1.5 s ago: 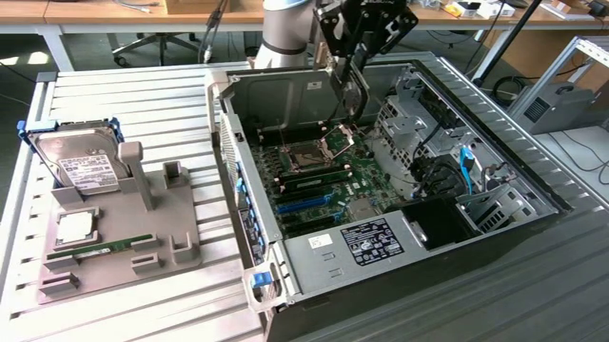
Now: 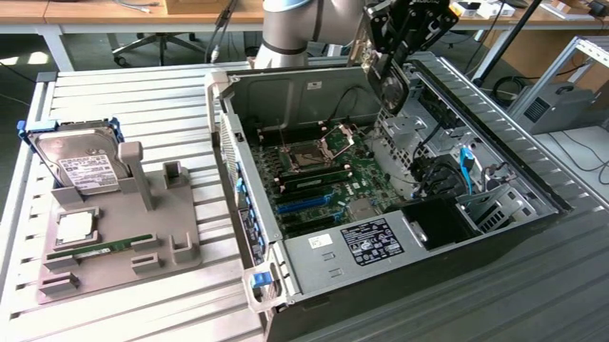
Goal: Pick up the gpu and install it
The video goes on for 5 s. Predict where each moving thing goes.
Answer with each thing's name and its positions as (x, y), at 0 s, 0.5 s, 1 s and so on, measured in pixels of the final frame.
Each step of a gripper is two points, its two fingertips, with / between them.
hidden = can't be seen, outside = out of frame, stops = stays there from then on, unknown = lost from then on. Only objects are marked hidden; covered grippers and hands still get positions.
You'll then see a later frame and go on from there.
graphics card: (384, 78) (389, 77) (394, 76) (399, 76) (403, 76) stops
gripper: (395, 64)/(385, 65) (398, 64)/(388, 65) (401, 63)/(391, 64) (409, 63)/(399, 63) (416, 65)/(406, 66) (422, 68)/(411, 69) stops

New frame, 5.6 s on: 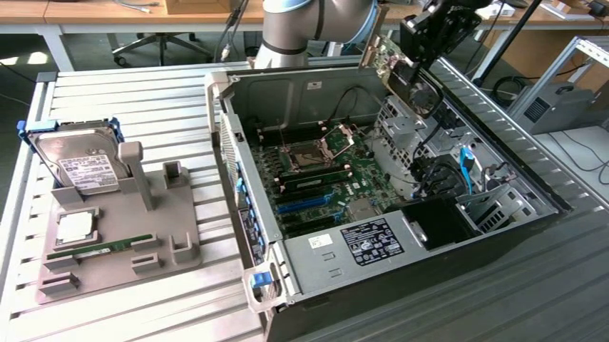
graphics card: (403, 79) (402, 79) (400, 79) (399, 79) (397, 79) (396, 79) (394, 80) (392, 82) (391, 83) stops
gripper: (420, 69)/(411, 71) (419, 69)/(411, 72) (417, 69)/(410, 72) (416, 69)/(410, 73) (414, 69)/(409, 74) (413, 69)/(409, 75) (412, 69)/(409, 76) (410, 70)/(410, 77) stops

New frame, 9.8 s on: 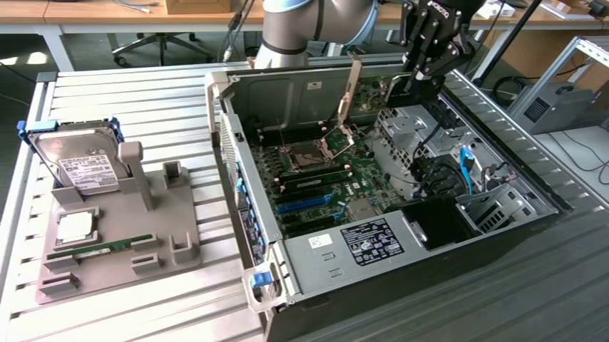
graphics card: (393, 92) (394, 93) (394, 93) (394, 93) (394, 93) (394, 93) (391, 93) (387, 94) (383, 94) (378, 94) (375, 93)
gripper: (408, 75)/(413, 83) (408, 76)/(414, 84) (408, 76)/(414, 84) (408, 76)/(414, 84) (408, 77)/(414, 84) (408, 77)/(414, 85) (407, 77)/(413, 85) (401, 78)/(407, 86) (398, 78)/(403, 86) (394, 78)/(400, 86) (390, 77)/(395, 85)

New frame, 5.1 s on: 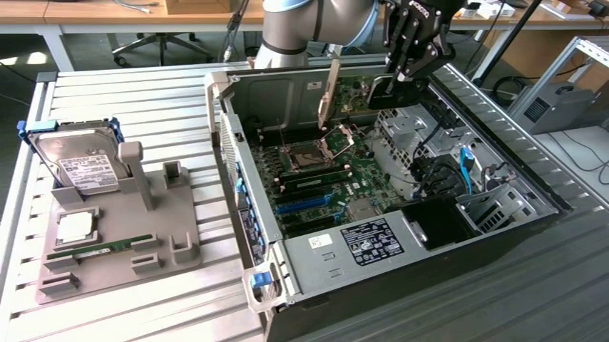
graphics card: (375, 93) (375, 93) (375, 93) (375, 94) (374, 94) (374, 95) (371, 95) (367, 96) (362, 96) (358, 97) (352, 97)
gripper: (390, 77)/(395, 85) (390, 77)/(395, 85) (388, 77)/(393, 85) (388, 78)/(393, 86) (389, 79)/(394, 87) (389, 79)/(394, 87) (389, 79)/(394, 87) (385, 80)/(391, 88) (379, 80)/(384, 89) (372, 81)/(377, 90) (367, 82)/(372, 91)

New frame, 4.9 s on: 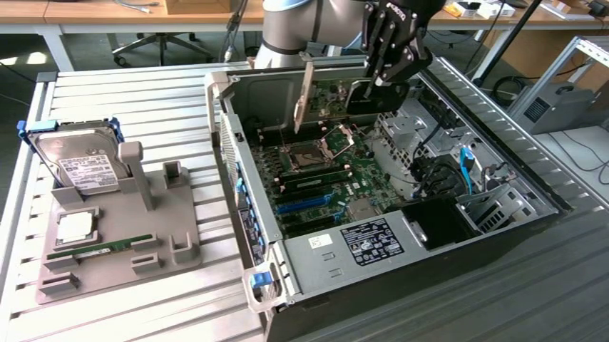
graphics card: (353, 97) (350, 98) (350, 99) (351, 100) (353, 103) (351, 107) (350, 113) (347, 118) (346, 123) stops
gripper: (368, 82)/(373, 90) (364, 83)/(369, 91) (363, 83)/(367, 91) (364, 85)/(369, 94) (366, 88)/(371, 97) (366, 91)/(371, 100) (363, 98)/(368, 107) (362, 103)/(366, 112) (360, 107)/(365, 115) stops

